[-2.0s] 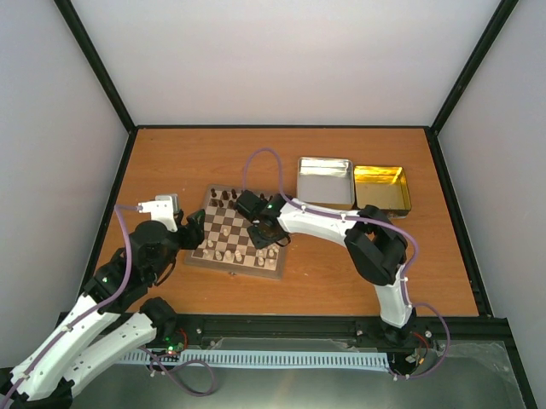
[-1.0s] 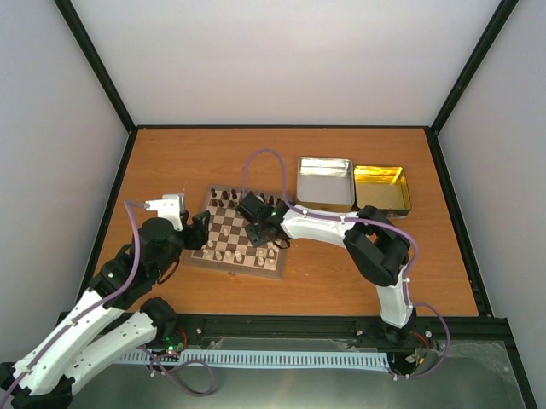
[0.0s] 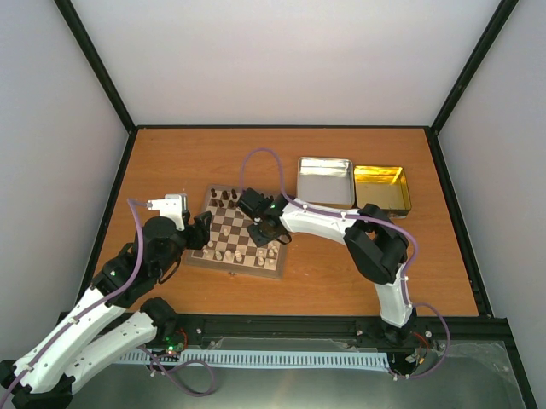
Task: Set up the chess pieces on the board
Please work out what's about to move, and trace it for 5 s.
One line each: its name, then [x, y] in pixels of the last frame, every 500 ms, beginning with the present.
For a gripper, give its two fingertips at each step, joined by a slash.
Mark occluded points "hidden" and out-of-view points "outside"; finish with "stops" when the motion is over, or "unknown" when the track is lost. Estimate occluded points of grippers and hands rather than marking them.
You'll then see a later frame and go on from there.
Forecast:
white chess bishop: hidden hidden hidden [261, 213] [257, 212] [255, 209] [253, 209] [240, 219] hidden hidden hidden
robot's left gripper: [189, 213]/[210, 213] [189, 213]/[210, 213] [195, 215]/[216, 216] [219, 220]/[237, 220] [238, 215]/[250, 216] [247, 214]/[253, 214] [247, 210]/[249, 210] [225, 227]/[228, 227] [234, 249]/[237, 250] [243, 258]/[246, 259] [246, 261]/[249, 262]
robot's right gripper: [260, 237]/[267, 233] [264, 239]/[267, 237] [256, 219]/[259, 218] [266, 202]/[268, 203] [264, 201]/[264, 204] [262, 201]/[262, 204] [265, 202]/[265, 205] [307, 197]/[309, 199] [327, 210]/[329, 212] [331, 214]/[333, 216] [331, 215]/[333, 217]

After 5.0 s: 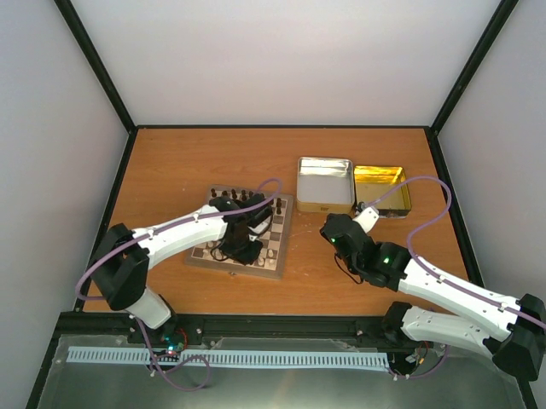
robot's left gripper: [246, 261]/[249, 262] [246, 260]/[249, 261] [246, 249]/[257, 255] [234, 208]/[250, 210] [241, 203]/[258, 203] [235, 202]/[249, 199] [235, 208]/[250, 204] [236, 208]/[250, 205] [236, 210]/[250, 206] [224, 213]/[241, 209] [184, 214]/[205, 209]
robot's right gripper: [331, 215]/[333, 217] [331, 216]/[333, 217] [328, 216]/[330, 217] [301, 213]/[303, 213] [267, 223]/[269, 220] [250, 218]/[252, 216] [263, 229]/[265, 227] [268, 233]/[271, 231] [269, 236]/[274, 233] [264, 221]/[273, 219] [268, 231]/[280, 229]

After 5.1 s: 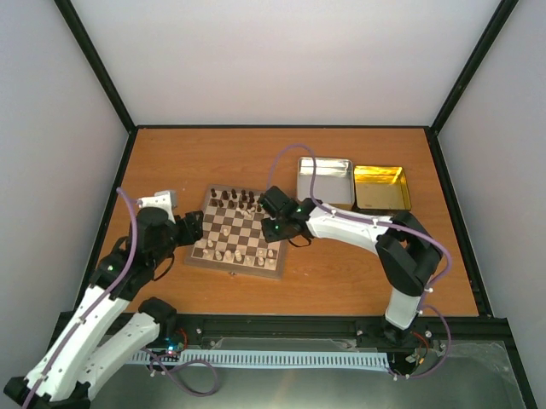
white chess pawn: [252, 210] hidden hidden hidden hidden hidden [252, 251] stops
robot's left gripper: [179, 217]/[201, 212] [178, 214]/[200, 210] [178, 213]/[201, 210] [179, 213]/[201, 210] [180, 213]/[202, 210] [181, 213]/[204, 211] [213, 221]/[231, 219] [221, 231]/[232, 230] [223, 231]/[226, 231] [221, 235]/[224, 235] [220, 242]/[223, 242]
robot's right gripper: [266, 233]/[277, 230] [268, 236]/[273, 234] [258, 238]/[261, 237] [248, 247]/[251, 246] [248, 251]/[253, 248] [250, 237]/[258, 234] [285, 224]/[295, 224] [290, 228]/[300, 228] [290, 230]/[300, 230] [288, 230]/[297, 230] [286, 232]/[296, 232]

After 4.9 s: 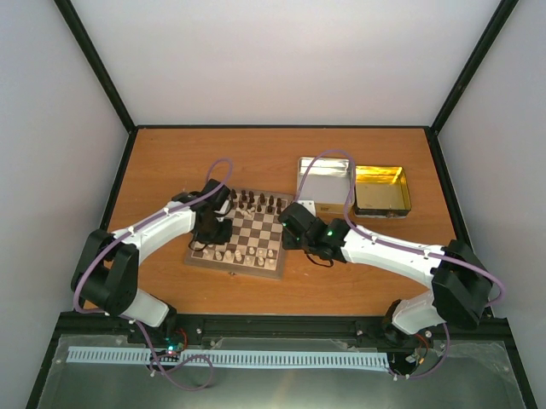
robot's left gripper: [221, 240]/[224, 240] [218, 244]/[224, 244] [218, 242]/[226, 243] [211, 216]/[225, 217] [185, 213]/[206, 213] [186, 212]/[208, 212] [187, 212]/[209, 212] [187, 212]/[209, 212] [187, 212]/[209, 212] [193, 214]/[215, 214] [224, 218]/[242, 212]
robot's right gripper: [287, 232]/[296, 232] [286, 232]/[296, 232] [286, 232]/[296, 232] [278, 229]/[288, 228] [245, 227]/[255, 225] [239, 217]/[250, 214] [243, 220]/[254, 216] [244, 220]/[250, 217] [245, 222]/[247, 221] [256, 232]/[258, 231] [255, 222]/[257, 221]

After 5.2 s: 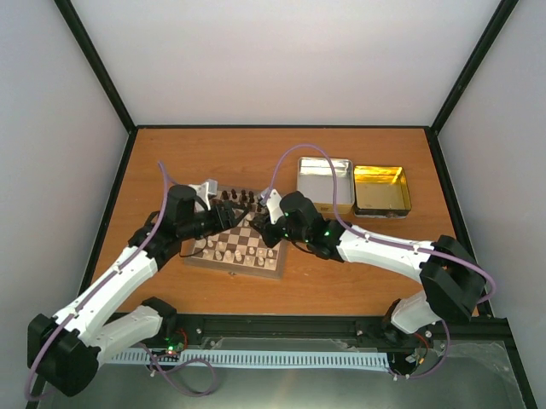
robot's left gripper: [233, 216]/[247, 210] [236, 219]/[244, 214] [239, 219]/[242, 217] [217, 219]/[220, 217] [182, 238]/[185, 235] [189, 250]/[192, 248] stops

